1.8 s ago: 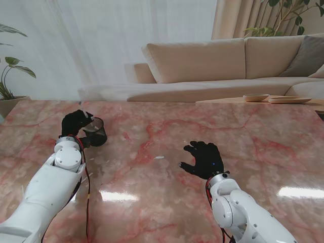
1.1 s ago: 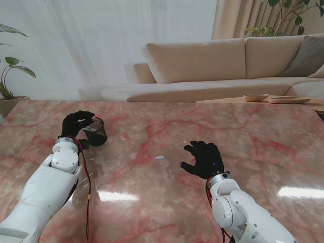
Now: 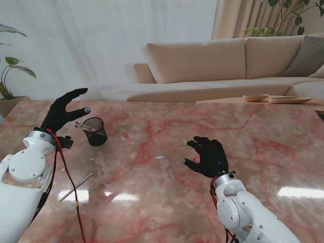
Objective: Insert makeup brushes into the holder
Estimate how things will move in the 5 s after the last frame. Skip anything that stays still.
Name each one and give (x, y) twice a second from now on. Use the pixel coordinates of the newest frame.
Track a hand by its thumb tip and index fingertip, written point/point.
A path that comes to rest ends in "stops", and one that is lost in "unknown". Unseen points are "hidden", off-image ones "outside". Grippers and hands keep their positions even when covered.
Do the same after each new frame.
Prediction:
left hand: (90, 110)/(87, 90) (87, 141)/(84, 114) (69, 165)/(63, 143) (72, 179)/(65, 160) (74, 189)/(67, 172) (78, 191)/(70, 176) (82, 190)/(74, 178) (86, 188)/(79, 177) (87, 185)/(81, 175) (87, 182)/(86, 174) (86, 182)/(86, 174)
right hand: (183, 161)/(187, 143) (187, 159)/(191, 139) (186, 158)/(191, 138) (184, 158)/(188, 138) stops

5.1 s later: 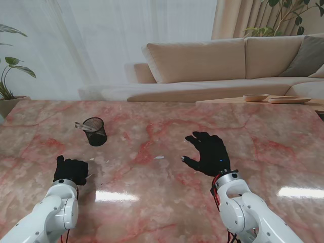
pale pink makeup brush: (76, 187) (76, 187) (76, 187) (76, 187) (76, 187) (76, 187) (76, 187) (77, 188) (77, 189) (80, 183) (80, 177)
left hand: (86, 182)/(86, 174) (85, 184)/(87, 177) (88, 183)/(87, 176) (81, 188)/(80, 180) (80, 188)/(79, 180) (81, 189)/(80, 181) (81, 189)/(80, 181) (82, 190)/(81, 181) (82, 191)/(81, 182) (83, 185)/(83, 177) (83, 178)/(83, 171)

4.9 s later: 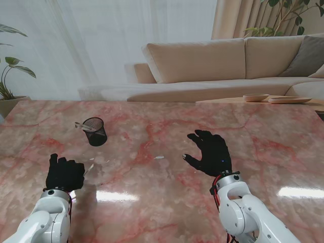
pale pink makeup brush: (80, 179) (79, 168) (77, 155) (77, 134) (82, 119) (87, 111) (92, 114) (95, 118) (96, 129) stops
left hand: (83, 180)/(83, 173) (81, 168)/(81, 161) (80, 154)/(78, 148) (79, 132)/(77, 127) (83, 118)/(81, 113) (89, 109)/(86, 105) (92, 111)/(90, 107) (95, 115)/(94, 110) (95, 122)/(94, 117) (99, 124)/(94, 115) (103, 117)/(94, 103)

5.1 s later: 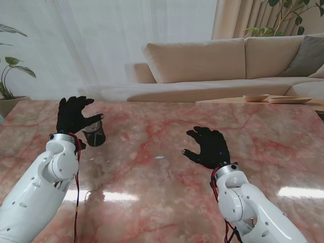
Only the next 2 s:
left hand: (103, 116)/(94, 101) (118, 125)/(111, 103) (137, 144)/(135, 125) (146, 151)/(144, 132) (144, 150)/(143, 131)
right hand: (183, 151)/(187, 133) (187, 147)/(192, 126) (192, 138)/(195, 120) (192, 141)/(192, 123) (192, 142)/(192, 124)

